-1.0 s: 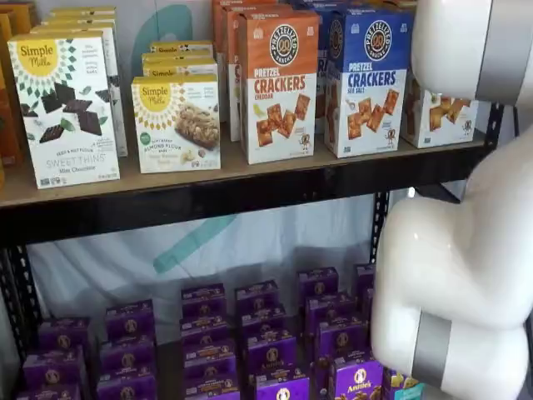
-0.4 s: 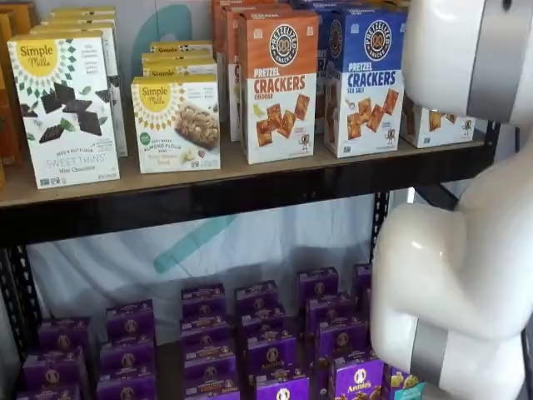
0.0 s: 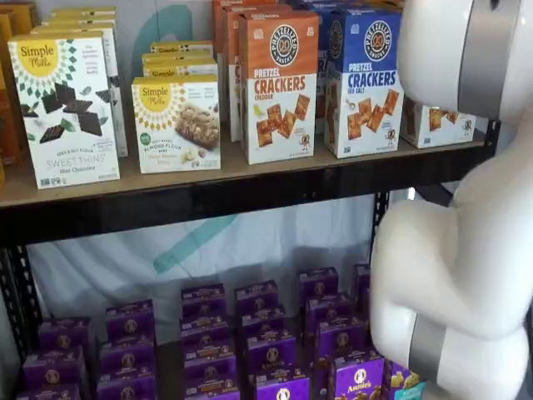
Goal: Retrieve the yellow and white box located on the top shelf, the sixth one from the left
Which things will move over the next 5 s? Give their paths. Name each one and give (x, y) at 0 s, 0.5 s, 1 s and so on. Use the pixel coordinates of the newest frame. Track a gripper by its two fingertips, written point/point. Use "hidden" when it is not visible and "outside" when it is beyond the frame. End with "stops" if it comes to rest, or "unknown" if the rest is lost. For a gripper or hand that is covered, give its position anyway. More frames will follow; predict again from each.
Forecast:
yellow and white pretzel crackers box: (445, 76) (445, 76) (445, 76) (445, 76) (445, 76) (446, 76) (447, 76) (448, 76) (448, 76) (451, 73) (457, 78)
robot gripper: (427, 88)/(520, 85) (427, 78)/(514, 75) (426, 68)/(509, 65) (425, 58)/(503, 54) (424, 53)/(500, 49) (425, 53)/(493, 49) (426, 53)/(488, 49) (427, 53)/(488, 49) (427, 53)/(488, 49) (430, 51)/(491, 47) (436, 55)/(499, 52)

